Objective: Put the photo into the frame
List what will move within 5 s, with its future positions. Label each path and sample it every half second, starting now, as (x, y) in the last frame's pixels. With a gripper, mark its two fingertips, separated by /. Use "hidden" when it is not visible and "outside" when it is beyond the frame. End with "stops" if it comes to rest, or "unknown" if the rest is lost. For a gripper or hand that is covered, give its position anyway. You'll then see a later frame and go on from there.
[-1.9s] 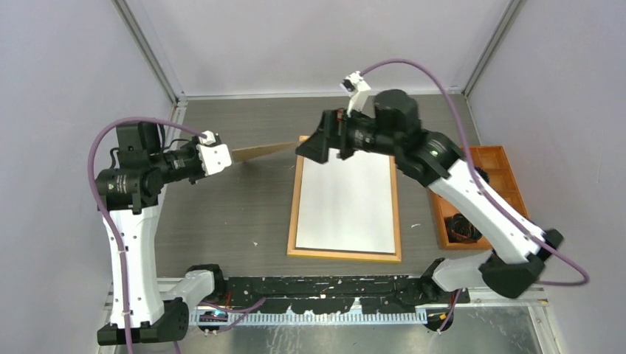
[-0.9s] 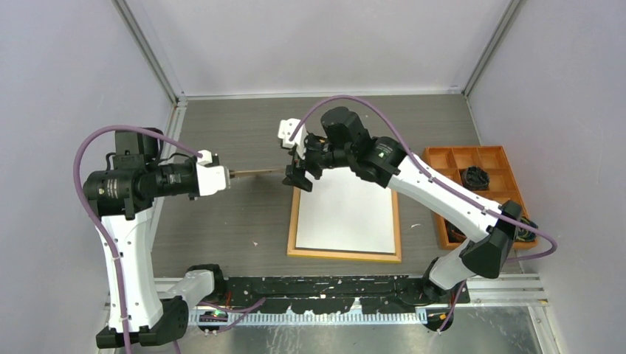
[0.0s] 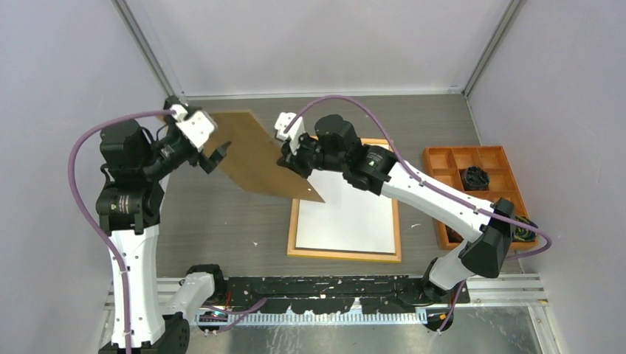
brown backing board: (250, 154) (290, 138) (329, 145) (346, 181) (353, 202) (353, 206) (348, 201) (335, 190) (320, 179) (314, 175) (310, 175)
wooden picture frame: (345, 198) (345, 198) (345, 198) (345, 198) (345, 198) (345, 198) (332, 195) (317, 193) (312, 193) stops
white photo sheet: (345, 197) (345, 197) (345, 197) (345, 197) (345, 197) (345, 197) (332, 194) (317, 192) (312, 192) stops
robot's left gripper: (203, 108)/(231, 140) (170, 91)/(208, 109) (195, 132)/(223, 148) (249, 163)/(269, 179) (283, 174)/(296, 181) (293, 180)/(302, 183) (291, 179)/(296, 181) (261, 170)/(272, 176) (241, 149)/(257, 156) (241, 172)/(253, 177) (244, 177)/(253, 182)
robot's right gripper: (280, 159)/(280, 159) (316, 136)/(316, 136) (365, 139)/(365, 139) (380, 174)/(380, 174) (386, 195)/(387, 195) (385, 196)/(386, 196) (383, 192)/(383, 192) (368, 178)/(368, 179) (351, 163)/(351, 163) (345, 163)/(345, 163) (341, 163)/(341, 163)

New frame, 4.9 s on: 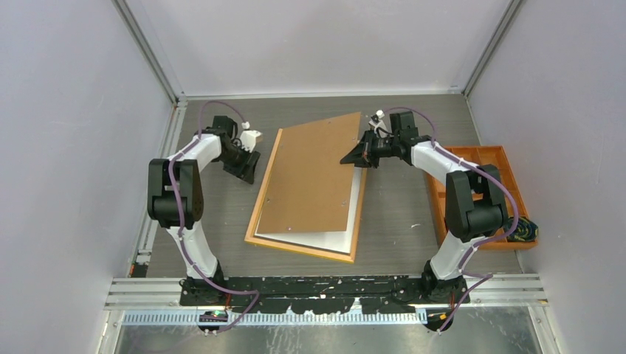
brown backing board: (310, 175) (310, 178) (310, 182) (311, 185) (309, 183) (306, 182) (309, 188) stops
robot's left gripper: (243, 177)/(253, 182) (248, 180)/(258, 186) (249, 180)/(258, 187) (250, 181)/(259, 187) (251, 182)/(259, 188) (250, 184)/(256, 190) (258, 188)/(264, 194) (242, 174)/(248, 179) (246, 197)/(253, 202) (251, 201)/(257, 206) (236, 185)/(245, 190)
robot's right gripper: (341, 163)/(341, 163) (341, 168)/(341, 169) (342, 173)/(343, 173) (343, 177)/(343, 177) (341, 174)/(341, 174) (337, 171)/(338, 173) (333, 170)/(355, 180) (351, 159)/(376, 168) (353, 164)/(370, 181) (348, 153)/(362, 171) (363, 129)/(379, 146)

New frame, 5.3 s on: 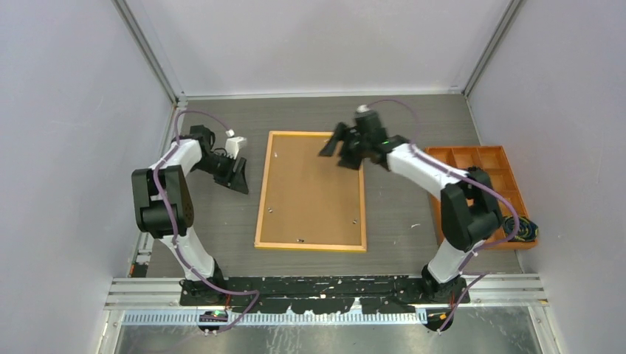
robot's left gripper: (240, 188)/(248, 191) (248, 193)/(254, 195) (256, 196)/(261, 198) (258, 197)/(262, 199) (259, 197)/(262, 199) (259, 198)/(262, 199) (260, 198)/(263, 199) (260, 198)/(263, 199) (258, 176)/(262, 176) stops
robot's right gripper: (321, 155)/(338, 164) (272, 202)/(282, 204) (265, 204)/(273, 206) (263, 206)/(270, 208) (265, 208)/(272, 210) (264, 209)/(271, 212) (262, 209)/(267, 211) (261, 208)/(266, 210) (285, 165)/(297, 171) (283, 153)/(294, 159) (273, 149)/(283, 154)

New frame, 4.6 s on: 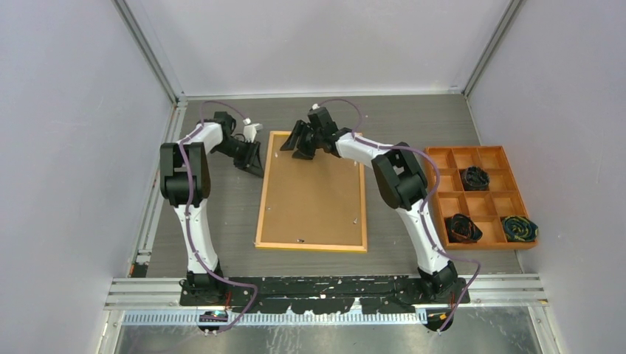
robot's left gripper: (262, 175)/(265, 175) (262, 175)/(265, 175) (262, 175)/(265, 176) (262, 175)/(265, 176) (262, 177)/(265, 177) (249, 188)/(253, 190) (253, 211)/(256, 215) (264, 221)/(266, 227) (284, 236)/(288, 250) (235, 152)/(248, 161) (225, 163)/(237, 166)
robot's right gripper: (281, 151)/(292, 157) (270, 149)/(280, 155) (268, 151)/(276, 156) (265, 152)/(273, 157) (265, 152)/(273, 157) (290, 138)/(306, 152) (357, 147)/(373, 165) (330, 133)/(347, 149) (311, 125)/(330, 138) (359, 158)/(379, 175) (367, 201)/(385, 221)

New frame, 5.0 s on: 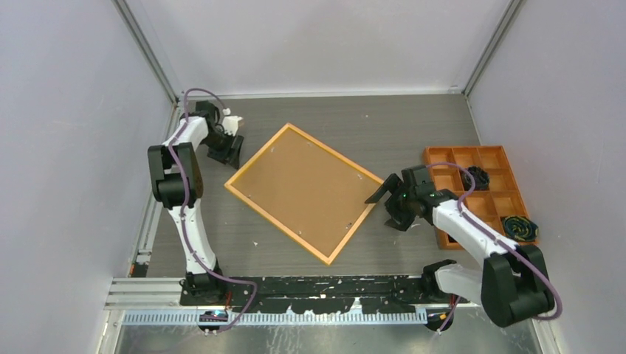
brown backing board: (308, 189) (315, 189) (321, 190) stops
wooden picture frame: (308, 189) (315, 189) (321, 190) stops
robot's left gripper: (226, 163)/(238, 167) (231, 180)/(240, 189) (255, 212)/(260, 222) (248, 188)/(255, 188) (255, 189)/(258, 188) (256, 189)/(258, 188) (256, 189)/(258, 189) (256, 189)/(258, 189) (253, 190)/(257, 189) (253, 206)/(258, 209) (263, 216)/(268, 222)
robot's right gripper: (367, 202)/(385, 222) (358, 183)/(376, 201) (368, 147)/(387, 165) (305, 148)/(322, 158) (269, 170)/(280, 175) (262, 172)/(272, 177) (258, 176)/(267, 180) (255, 176)/(265, 181) (266, 171)/(280, 180) (372, 131)/(388, 150) (366, 138)/(382, 155)

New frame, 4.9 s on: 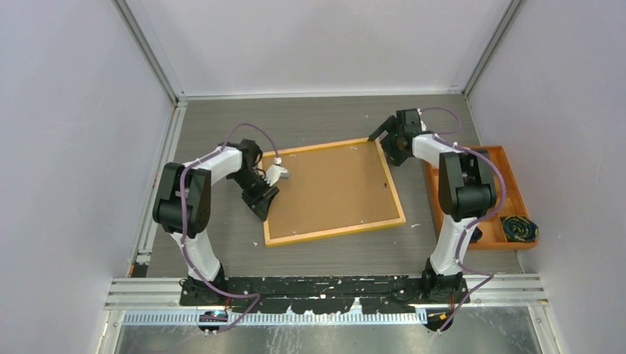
robot's left gripper: (262, 214)/(266, 219) (291, 248)/(296, 260) (258, 186)/(265, 194) (243, 188)/(250, 189) (260, 208)/(262, 210) (261, 208)/(263, 209) (266, 200)/(269, 201) stops
robot's right gripper: (368, 141)/(384, 159) (317, 115)/(336, 128) (346, 113)/(366, 129) (360, 173)/(380, 190) (357, 178)/(376, 196) (361, 159)/(381, 176) (293, 186)/(310, 197) (269, 189)/(283, 201) stops

